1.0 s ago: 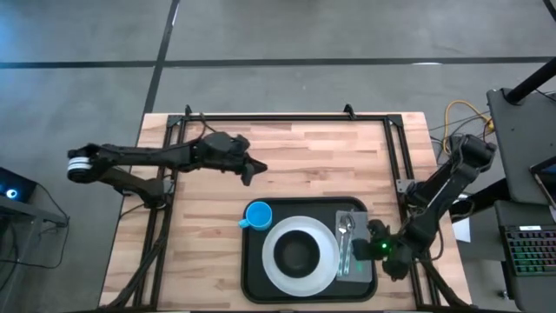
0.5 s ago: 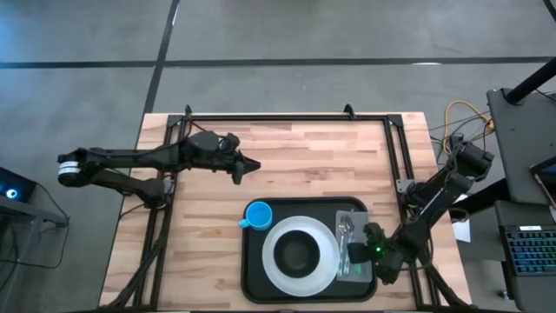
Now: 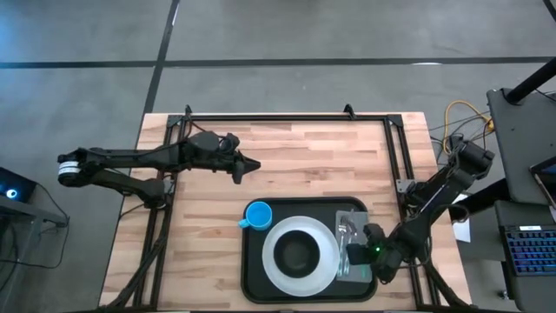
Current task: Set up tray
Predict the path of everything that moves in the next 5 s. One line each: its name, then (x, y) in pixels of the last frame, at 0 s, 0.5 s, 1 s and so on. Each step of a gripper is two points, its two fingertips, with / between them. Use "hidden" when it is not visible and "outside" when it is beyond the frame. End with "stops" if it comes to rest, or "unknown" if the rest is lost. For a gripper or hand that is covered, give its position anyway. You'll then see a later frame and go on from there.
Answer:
robot's left gripper: (260, 165)/(261, 166) (259, 166)/(260, 167) (259, 166)/(260, 167) (259, 166)/(260, 167) (259, 167)/(260, 167) (263, 166)/(263, 167) (264, 163)/(264, 164) (261, 160)/(261, 162) (253, 166)/(253, 168) (237, 188)/(237, 189) (227, 189)/(227, 190)
robot's right gripper: (359, 258)/(360, 258) (357, 255)/(359, 255) (357, 255)/(360, 255) (357, 258)/(364, 257) (361, 216)/(365, 215) (352, 205)/(351, 203) (351, 195)/(346, 190) (364, 176)/(362, 172) stops

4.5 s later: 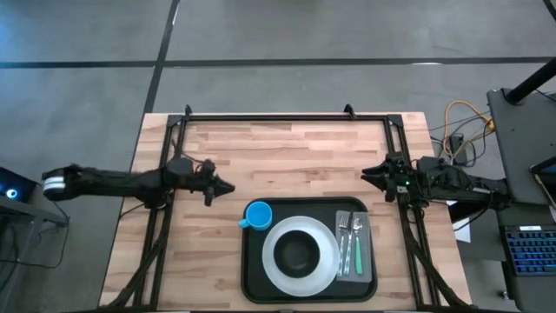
robot's left gripper: (237, 188)/(237, 189) (227, 189)/(227, 190) (221, 181)/(220, 183) (220, 187)/(220, 188) (219, 194)/(219, 195) (222, 196)/(222, 197) (225, 199)/(225, 200) (226, 202)/(226, 203) stops

